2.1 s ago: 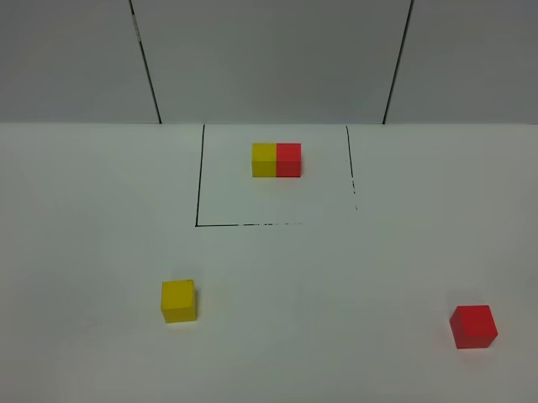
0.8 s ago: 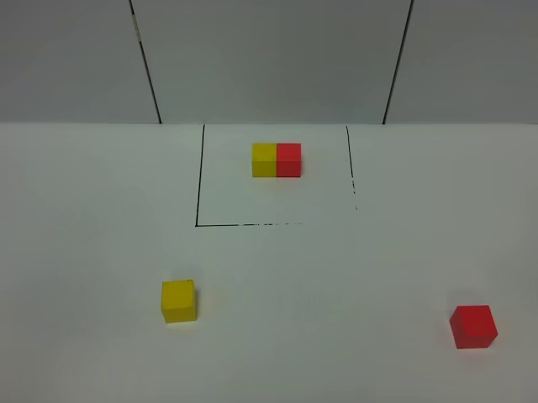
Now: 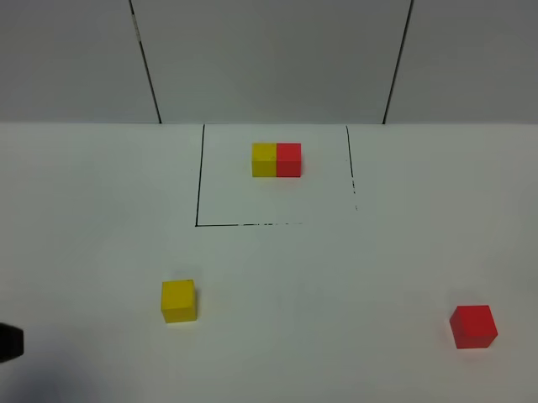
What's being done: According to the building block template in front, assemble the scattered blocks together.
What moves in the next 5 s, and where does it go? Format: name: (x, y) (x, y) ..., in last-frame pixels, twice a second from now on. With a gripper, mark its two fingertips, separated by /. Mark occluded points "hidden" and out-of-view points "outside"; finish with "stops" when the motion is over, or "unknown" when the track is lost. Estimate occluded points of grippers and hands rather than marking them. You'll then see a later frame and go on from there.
yellow cube: (179, 301) (179, 301) (179, 301) (179, 301) (179, 301) (179, 301) (176, 298) (165, 289) (154, 280) (207, 253) (261, 238)
left gripper: outside outside outside (112, 301)/(186, 294) (140, 299)/(209, 291) (148, 311)/(213, 305) (150, 313)/(210, 308) (143, 300)/(192, 301) (136, 288)/(173, 294) (199, 259)/(206, 283) (258, 240)/(250, 273)

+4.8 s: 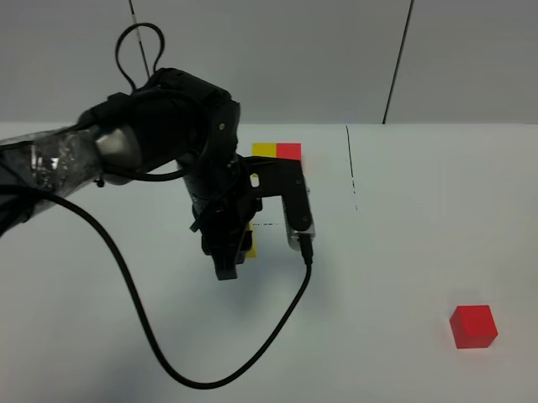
yellow cube: (240, 238) (276, 247) (281, 269) (282, 278) stops
left gripper: (237, 242)/(226, 276) (273, 245)/(267, 277) (278, 262)/(273, 296) (281, 269)/(275, 304) (284, 250)/(280, 298) (290, 212)/(287, 264) (230, 170)/(243, 211) (49, 165)/(108, 185) (0, 206)/(19, 211) outside outside

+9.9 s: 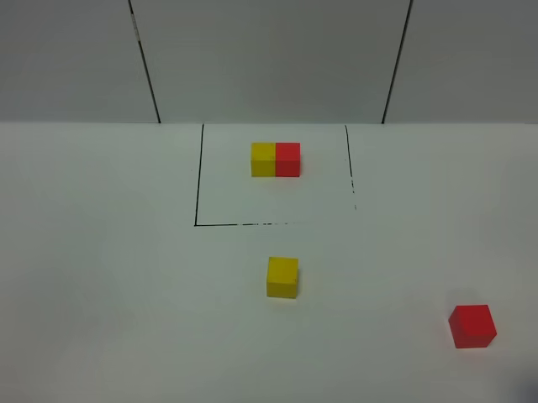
red cube: (473, 327) (473, 327) (473, 327) (473, 327) (473, 327) (447, 305) (421, 283) (394, 261) (358, 265) (335, 273) (326, 282)
right gripper: outside (451, 326)/(534, 319) (438, 334)/(523, 328) (430, 342)/(512, 337) (431, 339)/(500, 336) (423, 325)/(466, 312) (414, 312)/(431, 287) (406, 298)/(396, 263) (362, 298)/(357, 263) (335, 304)/(335, 268) (325, 314)/(328, 276)

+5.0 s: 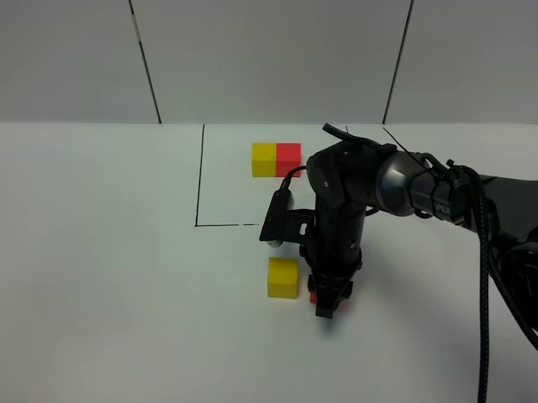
red cube: (325, 283) (321, 282) (316, 281) (315, 279) (315, 280) (318, 282) stops
right gripper: (324, 315)/(328, 276) (322, 315)/(324, 276) (319, 315)/(321, 275) (319, 314)/(320, 275) (321, 315)/(321, 275) (327, 316)/(324, 276) (338, 301)/(343, 262) (366, 235)/(413, 202) outside outside outside

